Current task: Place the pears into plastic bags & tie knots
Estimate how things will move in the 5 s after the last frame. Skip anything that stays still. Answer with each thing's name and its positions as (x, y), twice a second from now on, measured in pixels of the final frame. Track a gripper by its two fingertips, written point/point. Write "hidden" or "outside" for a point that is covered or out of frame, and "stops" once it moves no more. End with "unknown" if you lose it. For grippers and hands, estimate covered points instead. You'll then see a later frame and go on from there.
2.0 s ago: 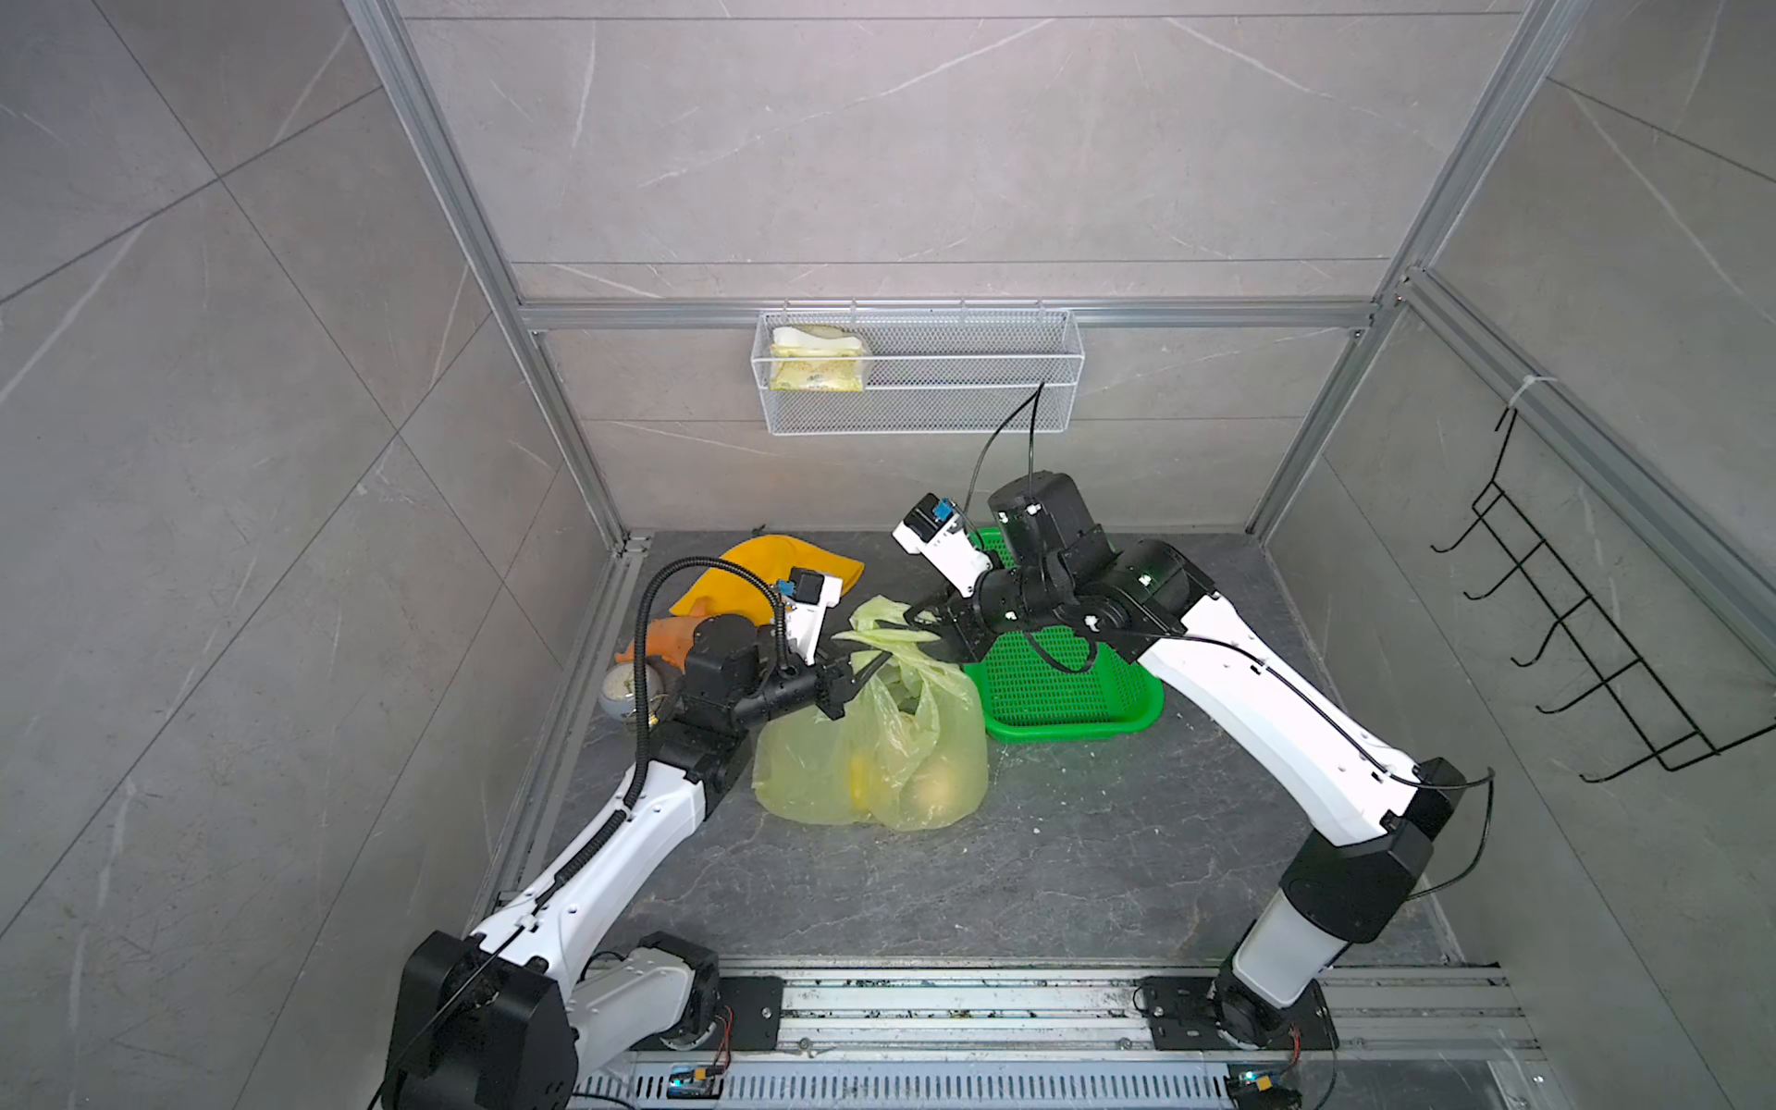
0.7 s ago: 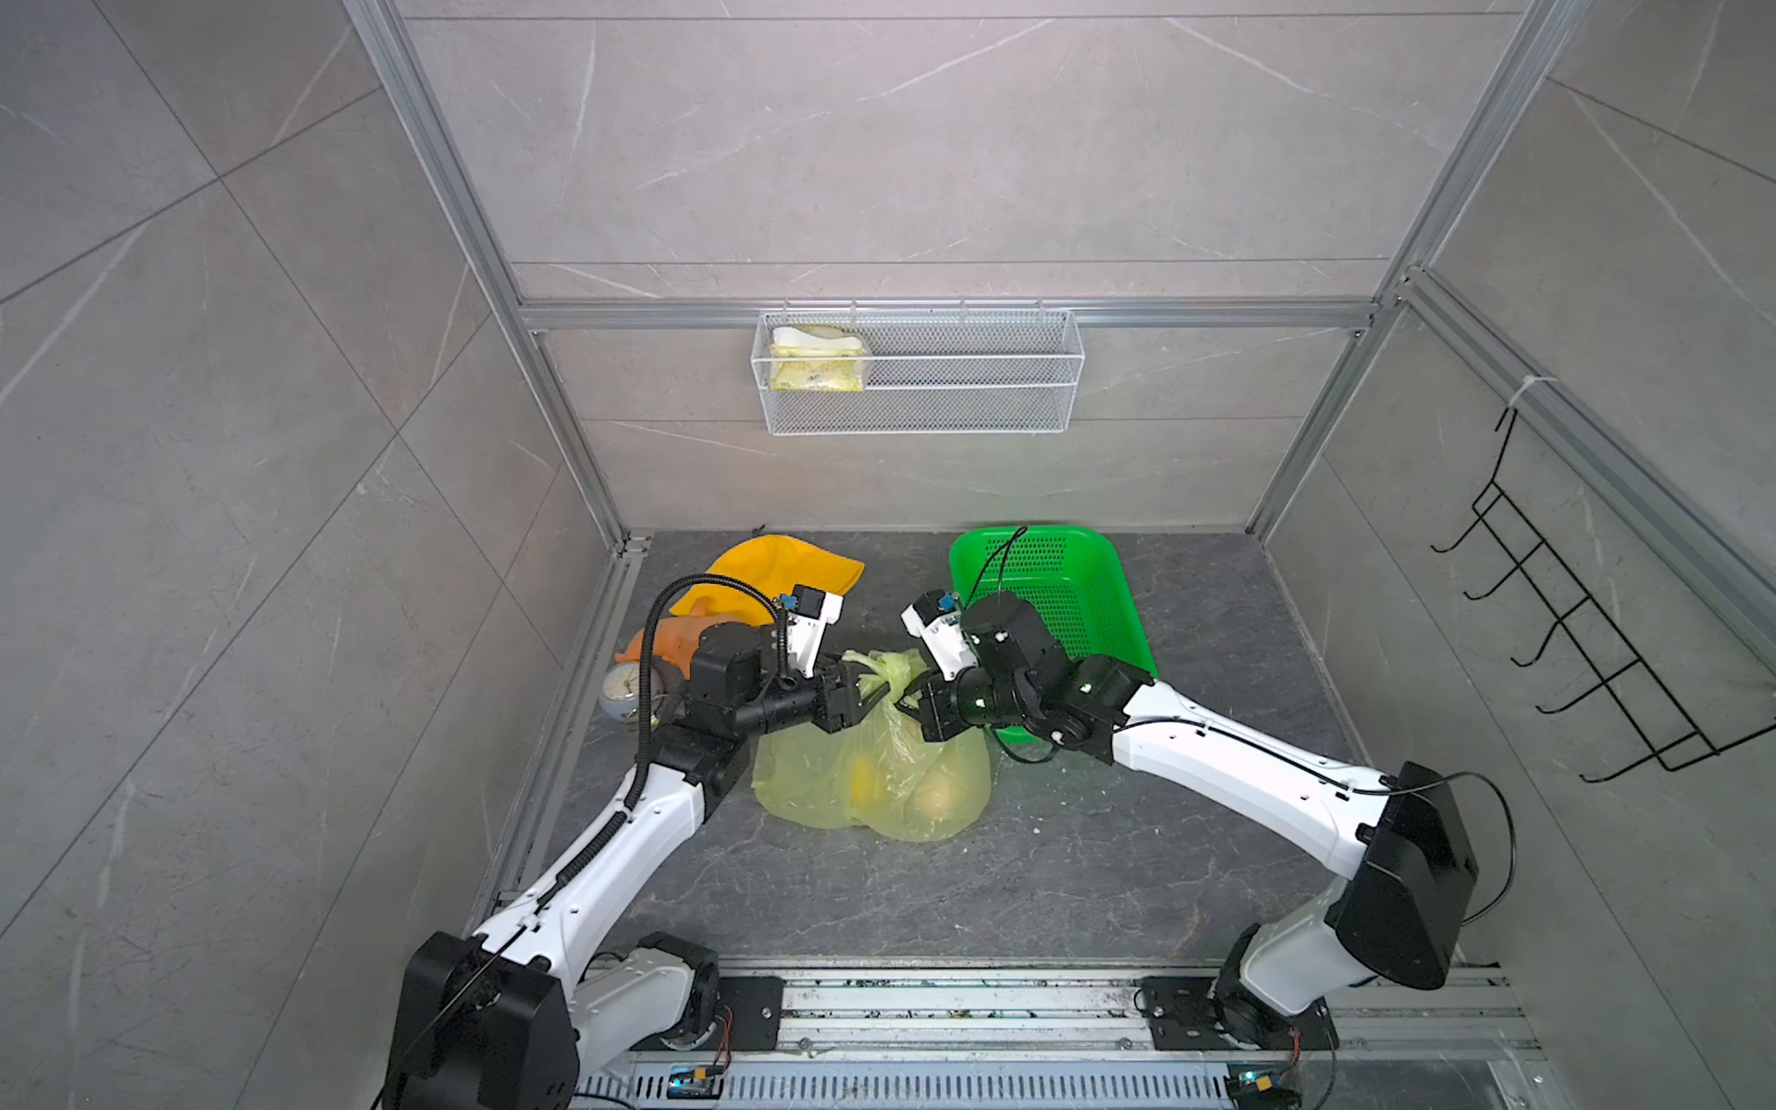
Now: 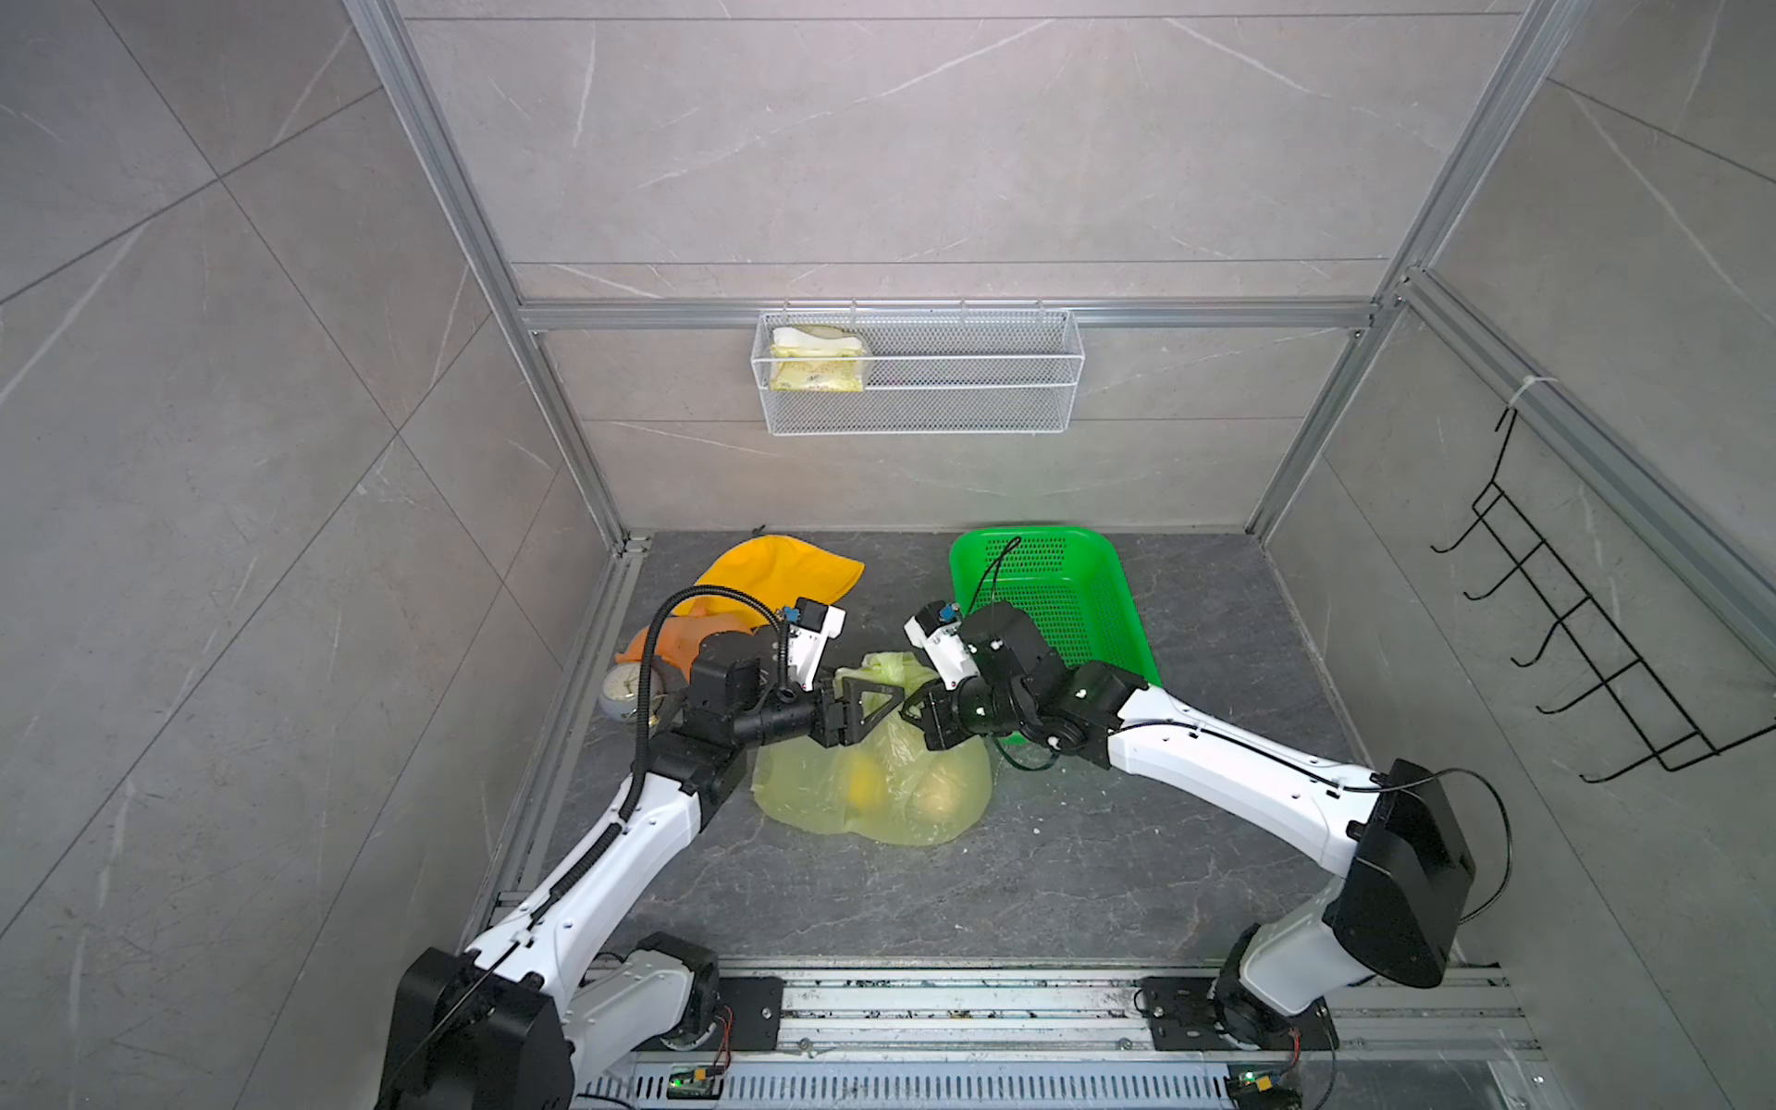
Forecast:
yellow-green plastic bag of pears: (877, 760) (880, 758) (882, 765) (880, 755) (880, 752) (880, 752) (868, 741) (894, 708) (908, 747) (916, 749) (938, 758)
robot's left gripper: (875, 684)/(902, 696) (895, 668)/(896, 668) (893, 680)/(894, 680) (892, 670)/(892, 670) (884, 671)/(884, 672) (885, 673)/(886, 673) (897, 682)/(898, 683) (836, 676)/(874, 697) (883, 666)/(890, 667) (930, 692)/(931, 693) (878, 692)/(904, 695)
robot's right gripper: (901, 711)/(902, 711) (899, 720)/(921, 711) (886, 685)/(912, 695) (868, 694)/(886, 721) (884, 682)/(895, 709) (875, 660)/(887, 688) (849, 628)/(853, 647) (904, 629)/(903, 629) (912, 667)/(910, 668) stops

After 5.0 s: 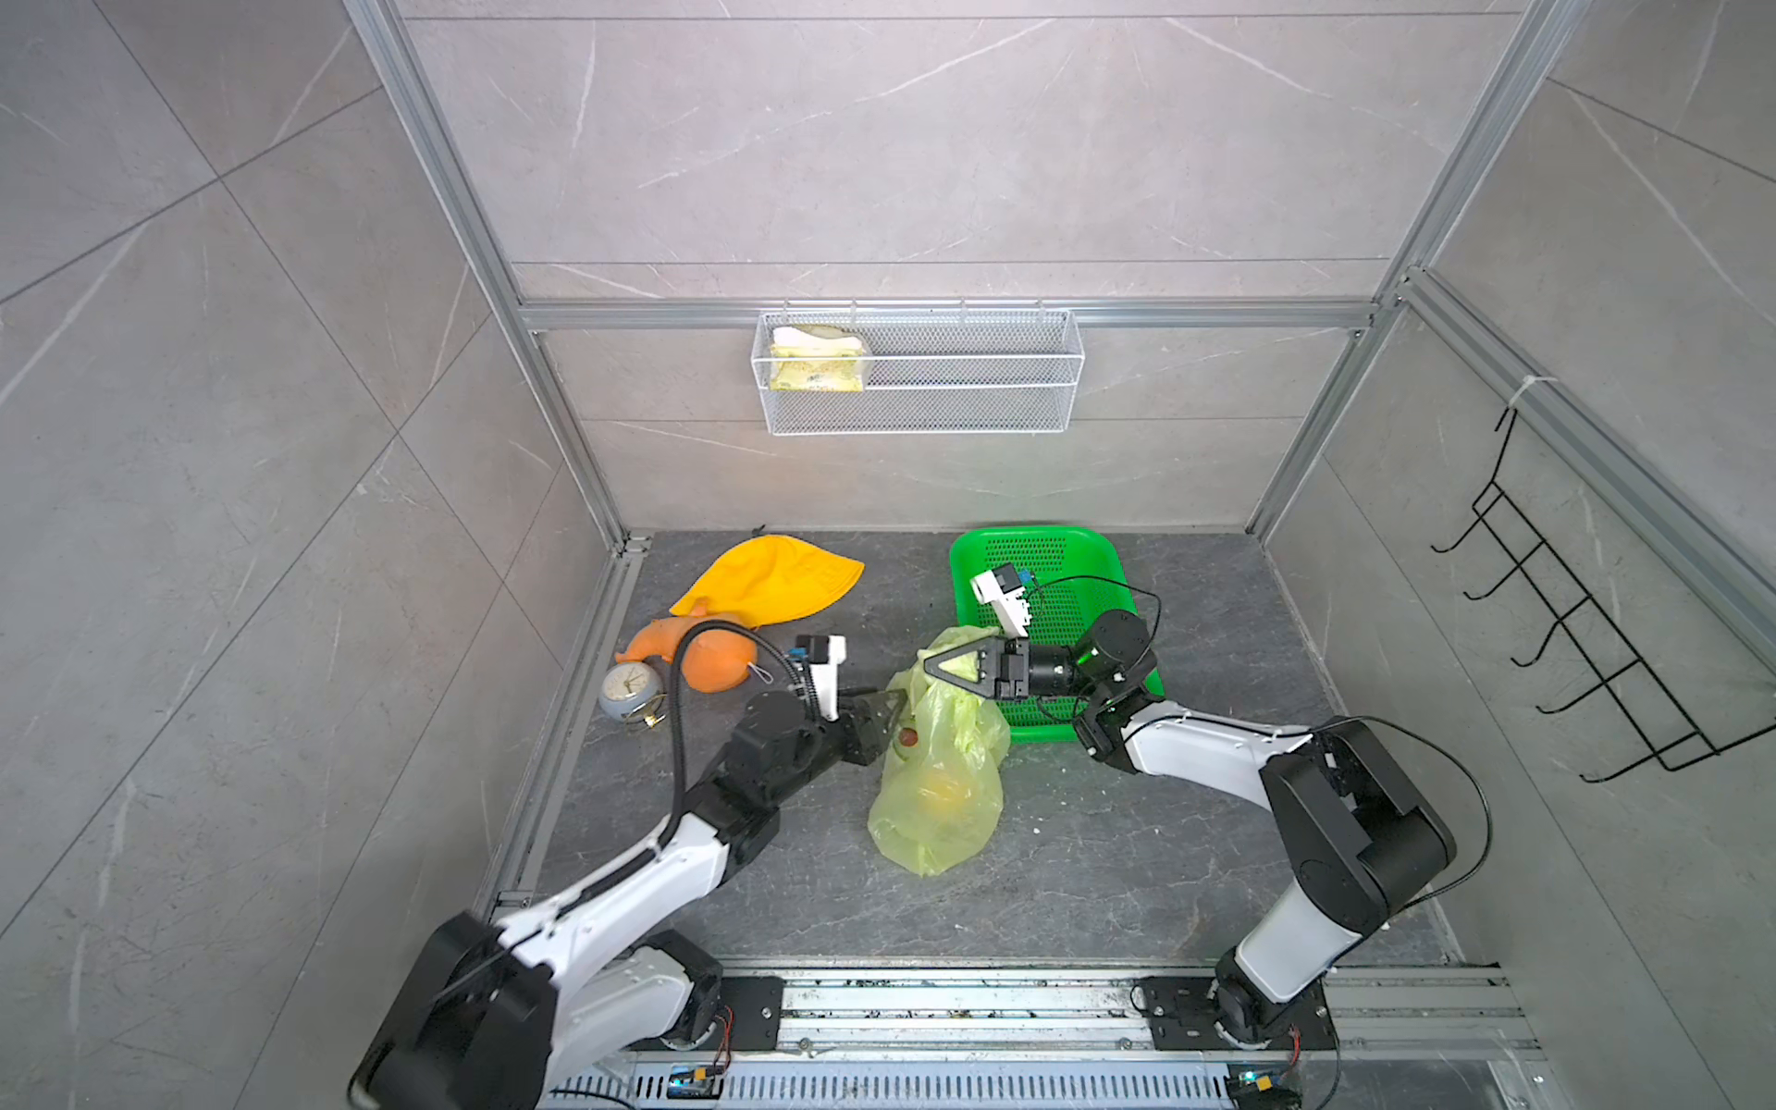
robot's left gripper: (878, 692)/(904, 695) (886, 660)/(913, 664) (905, 652)/(924, 653) (892, 650)/(914, 654) (916, 651)/(933, 652) (937, 651)/(939, 651) (949, 675)/(951, 675) (929, 655)/(930, 655) (929, 655)/(930, 655) (930, 655)/(930, 655) (877, 639)/(877, 639)
robot's right gripper: (924, 666)/(924, 666) (928, 665)/(922, 666) (931, 661)/(924, 661) (930, 661)/(924, 660) (930, 659)/(924, 659) (934, 659)/(927, 660) (954, 684)/(945, 685) (978, 650)/(973, 656) (993, 696)/(995, 697) (961, 725)/(973, 721) (1044, 686)/(1045, 686)

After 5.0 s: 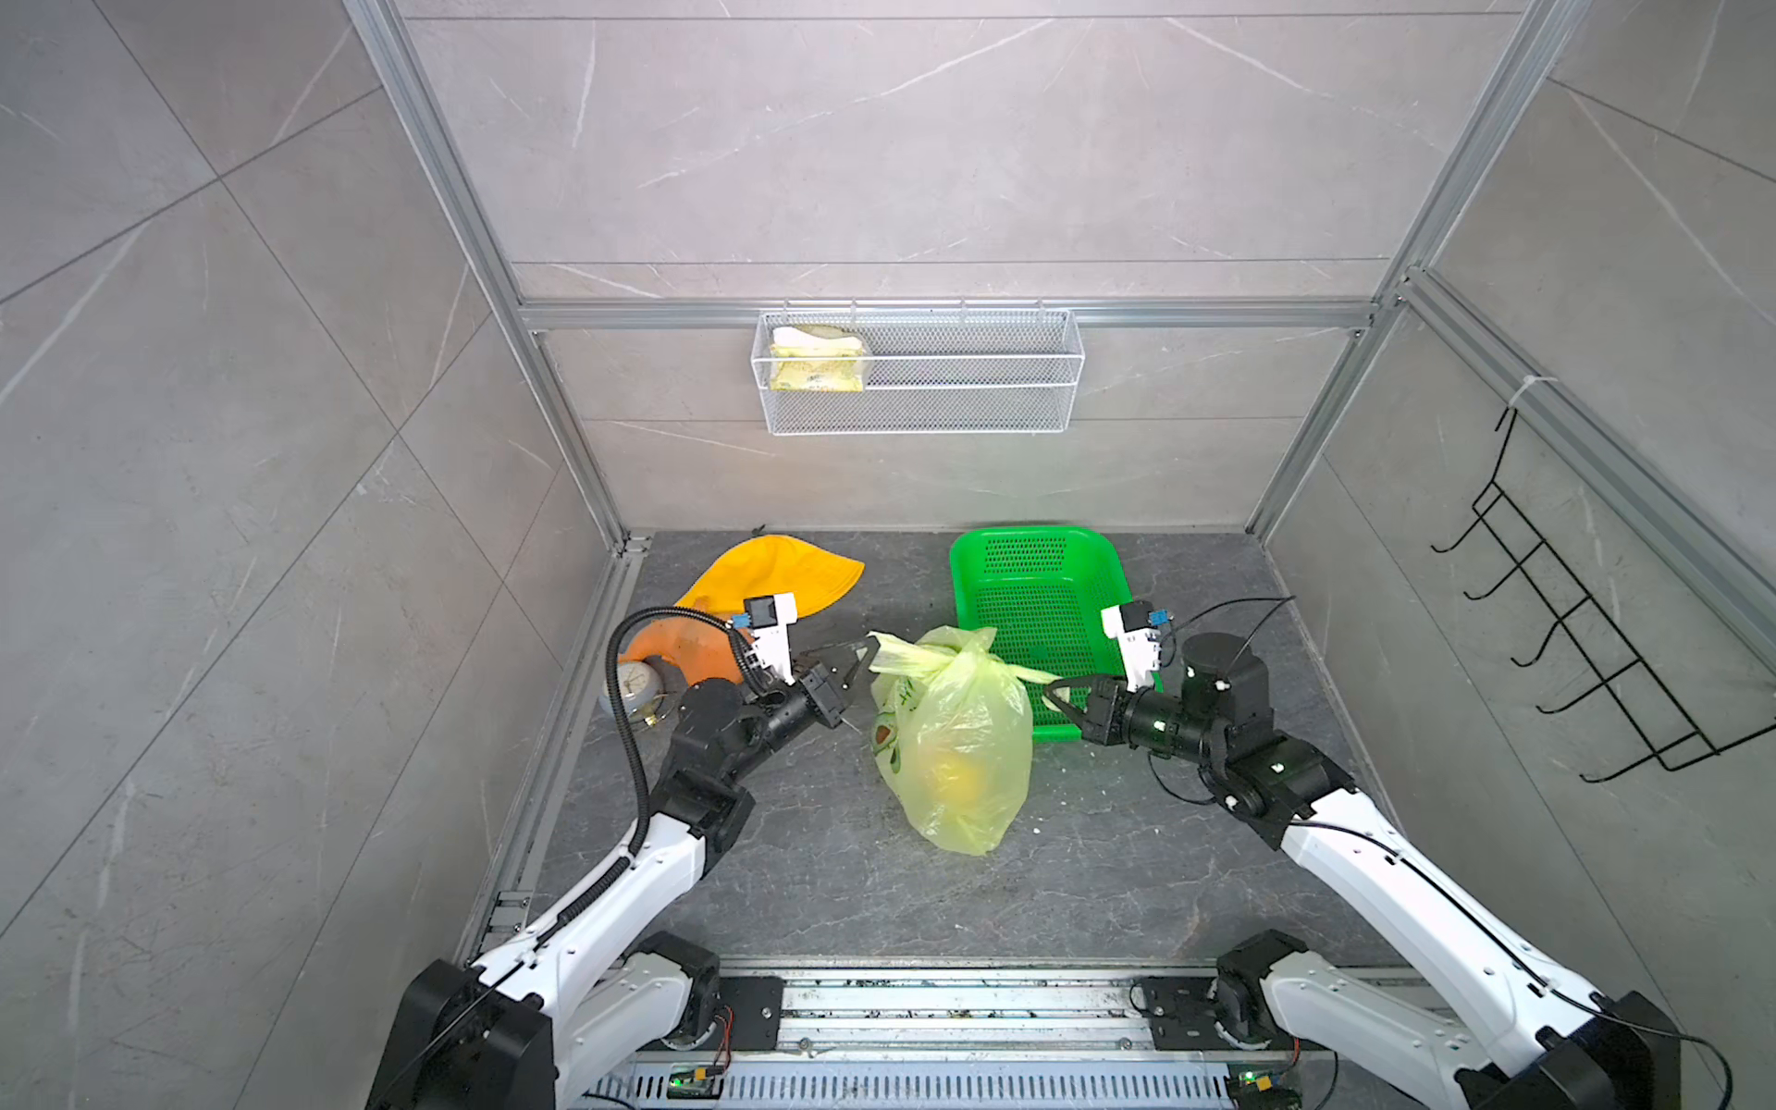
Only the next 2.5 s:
green plastic basket: (1055, 630) (1055, 630) (1053, 627) (1045, 615) (1024, 608) (1024, 608)
robot's left gripper: (872, 640)/(873, 640) (837, 712)/(838, 712) (695, 650)/(758, 631) (661, 726)/(730, 713) (666, 703)/(732, 693) unknown
robot's right gripper: (1046, 688)/(1047, 688) (1064, 737)/(1066, 737) (1136, 635)/(1199, 655) (1148, 716)/(1221, 728) (1126, 689)/(1193, 692) unknown

